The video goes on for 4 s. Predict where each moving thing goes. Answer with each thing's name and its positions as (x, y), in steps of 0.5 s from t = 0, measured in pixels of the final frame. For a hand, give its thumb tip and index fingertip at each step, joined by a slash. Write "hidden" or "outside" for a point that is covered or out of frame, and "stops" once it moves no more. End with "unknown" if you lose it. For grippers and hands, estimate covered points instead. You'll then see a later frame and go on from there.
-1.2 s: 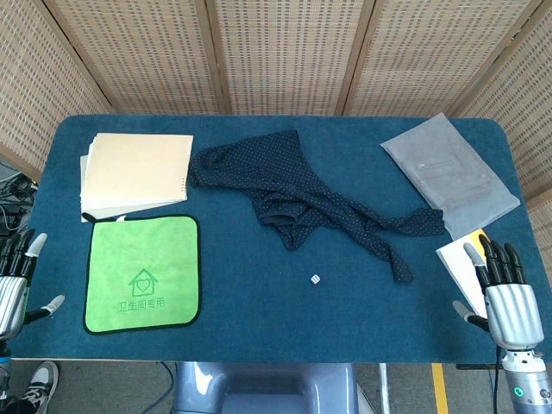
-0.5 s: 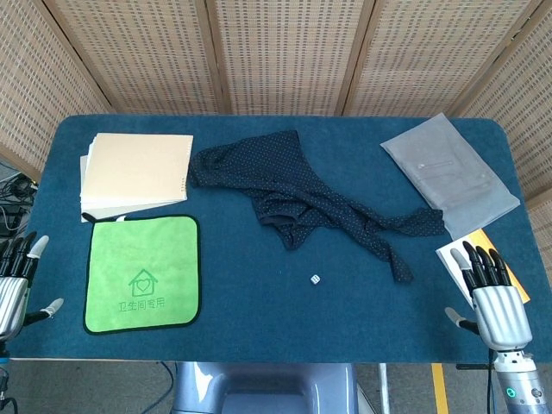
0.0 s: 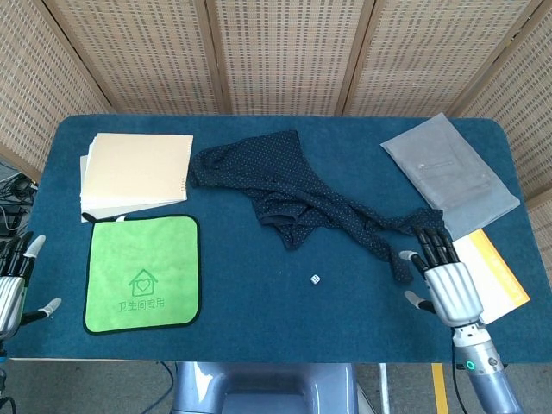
small white die: (315, 279) (315, 279) (315, 279) hidden (315, 279) (315, 279) (313, 279) (312, 256) (284, 236)
left robot hand: (60, 299)/(44, 236) (60, 299)/(46, 235) (66, 299)/(53, 236) stops
right robot hand: (406, 292)/(400, 254) (342, 285)/(335, 263) (319, 296)/(309, 277) (310, 292)/(303, 276) (313, 286)/(307, 275) (317, 285)/(311, 276) (315, 284)/(309, 275) (313, 261)/(308, 252) (339, 262)/(322, 228)

